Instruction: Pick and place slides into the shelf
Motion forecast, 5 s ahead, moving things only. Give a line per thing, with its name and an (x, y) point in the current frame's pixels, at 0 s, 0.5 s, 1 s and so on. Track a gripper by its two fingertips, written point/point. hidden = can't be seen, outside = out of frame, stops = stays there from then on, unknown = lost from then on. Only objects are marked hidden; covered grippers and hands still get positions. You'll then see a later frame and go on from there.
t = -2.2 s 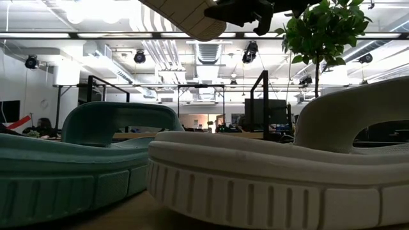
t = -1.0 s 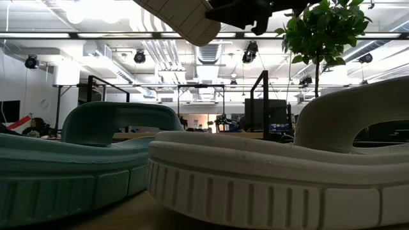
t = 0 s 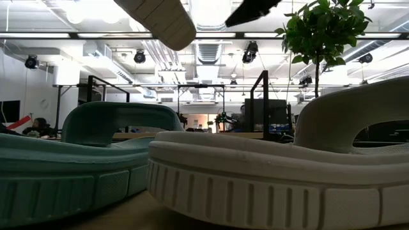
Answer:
beige slide sandal: (153, 13) (143, 24) (152, 54) (152, 75) (152, 96) (139, 102) (134, 107) (129, 116) (128, 119) (127, 123) (127, 123)
robot's left gripper: outside outside (153, 36)/(154, 37) (152, 58)/(153, 59) (150, 81)/(150, 82) (138, 87)/(139, 88) (134, 92)/(134, 93) (126, 104)/(126, 105) (126, 114)/(126, 117) (124, 118)/(124, 122) (111, 115)/(109, 118)
robot's right gripper: (227, 26)/(227, 27) (248, 17)/(247, 21) outside/(254, 4) outside/(255, 6) outside/(255, 6) (260, 2)/(255, 10) (261, 4)/(256, 12) stops

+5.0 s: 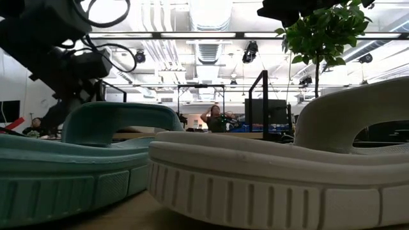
robot's left gripper: (111, 115)/(109, 118) (107, 117)/(101, 127) (105, 106)/(96, 115) (125, 62)/(124, 57) outside outside outside outside outside outside outside
robot's right gripper: (261, 7)/(257, 14) (261, 7)/(257, 14) (261, 7)/(257, 14) (262, 8)/(257, 15) (263, 10)/(258, 18) (263, 10)/(258, 18) outside outside/(325, 19) outside (389, 85)/(386, 103) (360, 43)/(365, 69)

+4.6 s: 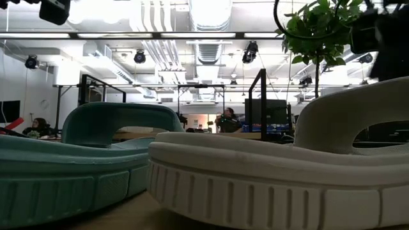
beige slide sandal: (300, 164) (300, 164) (300, 164) (300, 164) (300, 164) (297, 167) (289, 167) (294, 157) (280, 42) hidden (256, 0)
robot's right gripper: (371, 77)/(373, 96) (359, 40)/(364, 66) (402, 45)/outside outside outside outside outside (390, 68)/(390, 68) (323, 7)/(323, 7) outside outside

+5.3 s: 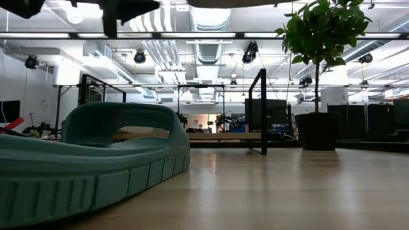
beige slide sandal: (259, 0) (261, 0) (263, 0) (264, 0) (265, 0) (264, 0) (262, 0) (258, 0) (256, 0) (252, 1) (235, 1)
robot's left gripper: outside/(155, 4) outside/(176, 11) outside/(190, 17) outside/(191, 18) outside/(196, 20) outside/(202, 22) (203, 9)/(200, 32) (208, 2)/(206, 25) outside/(218, 11) (225, 19)/(225, 22) (202, 8)/(203, 11)

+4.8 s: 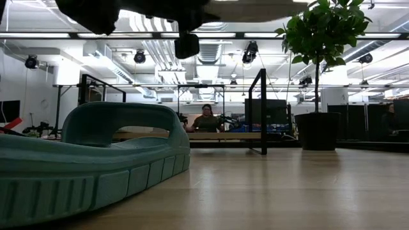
beige slide sandal: (249, 1) (214, 0) hidden hidden hidden hidden hidden hidden (195, 0) (224, 0) (239, 3)
robot's left gripper: (213, 12)/(213, 15) outside outside outside outside outside outside outside outside outside (173, 2)/(176, 8)

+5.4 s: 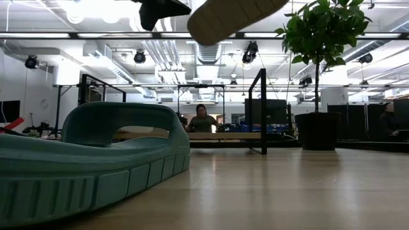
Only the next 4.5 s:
beige slide sandal: (242, 8) (243, 11) (242, 14) (239, 11) (227, 8) (210, 4) (198, 3) (190, 3) (185, 2) (184, 2)
robot's left gripper: outside/(185, 11) outside/(199, 13) (203, 3)/(205, 16) (204, 6)/(206, 19) (205, 13)/(205, 16) (199, 13)/(199, 16) (171, 3)/(171, 5) outside outside outside

